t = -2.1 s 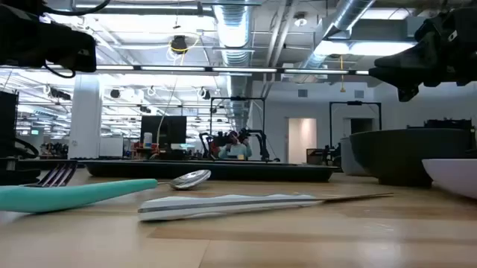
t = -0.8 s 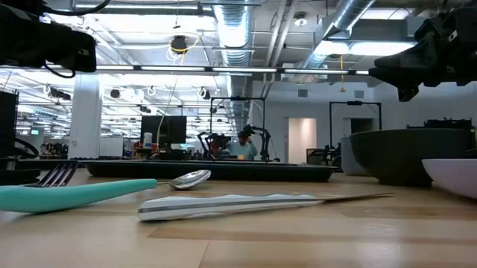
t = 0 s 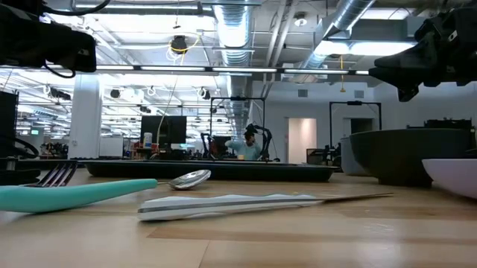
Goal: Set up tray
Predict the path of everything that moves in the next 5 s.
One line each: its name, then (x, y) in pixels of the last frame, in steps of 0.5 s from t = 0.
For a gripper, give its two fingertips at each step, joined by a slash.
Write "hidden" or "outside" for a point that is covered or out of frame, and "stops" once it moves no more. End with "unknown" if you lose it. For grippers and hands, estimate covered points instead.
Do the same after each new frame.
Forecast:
gray mug: (359, 156) (359, 156) (359, 156) (359, 156) (359, 156) (359, 156) (359, 156) (359, 156) (360, 156) (352, 149) (309, 122)
robot's left gripper: (85, 38)/(72, 33) (85, 38)/(72, 33) (85, 38)/(72, 33) (85, 38)/(72, 33) (111, 47)/(105, 49) (121, 51)/(119, 49) (121, 54)/(119, 44) (121, 57)/(120, 47) (120, 64)/(119, 54) stops
robot's right gripper: (374, 65)/(368, 73) (374, 65)/(368, 73) (374, 65)/(368, 73) (372, 31)/(369, 45) (364, 33)/(364, 45) (325, 69)/(333, 72) (325, 94)/(331, 95) (345, 125)/(352, 124) (347, 148)/(353, 146) (347, 148)/(348, 148) (294, 114)/(294, 114)

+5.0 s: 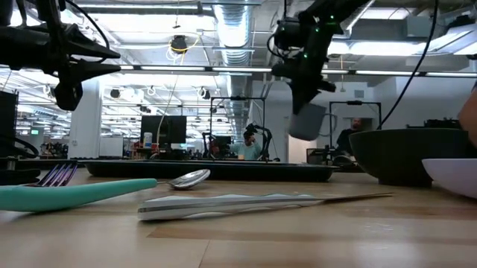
gray mug: (309, 122) (287, 136) (281, 150) stops
robot's left gripper: (121, 67)/(121, 58) (121, 68)/(121, 59) (121, 69)/(121, 59) (121, 70)/(121, 61) (121, 71)/(121, 62) (121, 71)/(121, 62) (121, 69)/(121, 60) (121, 73)/(122, 65) stops
robot's right gripper: (294, 114)/(294, 114) (267, 127)/(267, 127) (266, 146)/(266, 146) (266, 146)/(267, 146) (263, 146)/(268, 146) (273, 120)/(281, 121) (300, 42)/(307, 49) (374, 29)/(390, 38) (462, 50)/outside outside outside

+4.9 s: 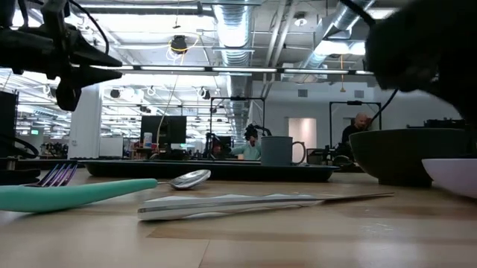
lavender plate: (456, 177) (458, 175) (436, 134) (341, 78) (286, 71) (262, 93) (255, 113) (261, 148) (262, 162) stops
robot's right gripper: outside outside (475, 108)/(475, 108) outside (291, 19)/(291, 19) (260, 66)/(260, 66) (252, 101)/(252, 101) (254, 144)/(254, 144) (250, 150)/(253, 150) (278, 86)/(284, 96) (357, 108)/(373, 113)

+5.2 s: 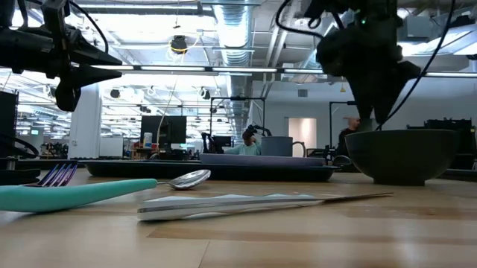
dark green bowl: (402, 156) (386, 147) (371, 137) (356, 128) (317, 133) (279, 139) (265, 143) stops
robot's left gripper: (122, 74)/(122, 66) (120, 70)/(119, 61) (104, 104)/(101, 100) (107, 100)/(106, 97) (108, 100)/(107, 96) (109, 101)/(108, 96) (108, 103)/(107, 99) (98, 106)/(96, 100) (45, 105)/(38, 98) (7, 148)/outside outside
robot's right gripper: (365, 120)/(379, 123) (371, 160)/(379, 159) (374, 159)/(375, 159) (328, 122)/(328, 122) (291, 111)/(291, 111) (258, 132)/(258, 132) (258, 142)/(258, 142) (253, 120)/(257, 122) (220, 27)/(226, 40) (261, 12)/(264, 35) (287, 12)/(291, 34)

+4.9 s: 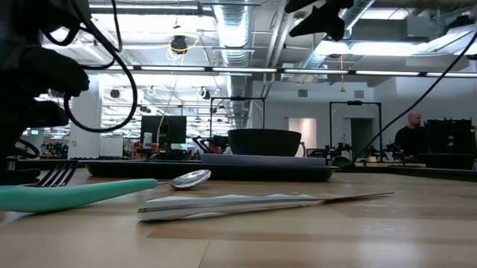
black napkin with tag: (16, 178) (16, 178) (16, 178) (16, 178) (16, 178) (16, 178) (19, 175) (21, 172) (51, 165) (99, 155) (146, 146)
iridescent fork: (46, 180) (46, 180) (46, 180) (46, 180) (46, 180) (46, 180) (46, 180) (46, 180) (50, 180) (56, 180) (62, 180)
robot's left gripper: outside (0, 180)/outside (25, 177)/(17, 178) (17, 178)/(15, 178) (19, 176)/outside (43, 161)/(20, 163) (31, 182)/(6, 186) (17, 184)/(15, 184) (83, 135)/(83, 135) (145, 131)/(145, 131) (167, 124)/(167, 124)

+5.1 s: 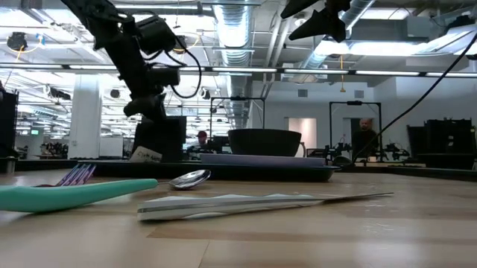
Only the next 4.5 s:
black napkin with tag: (156, 144) (155, 149) (155, 154) (155, 157) stops
robot's left gripper: (168, 128)/(168, 128) (177, 145)/(176, 146) (179, 147)/(177, 151) (174, 139)/(174, 147) (155, 107)/(163, 101) (110, 86)/(127, 75) (45, 125)/(75, 117) outside/(35, 152) outside/(34, 177) outside/(27, 202)
robot's right gripper: (282, 18)/(289, 38) (282, 18)/(290, 38) (285, 25)/(293, 43) (287, 28)/(296, 46) (309, 51)/(315, 64) (337, 60)/(336, 76) (343, 54)/(340, 69) stops

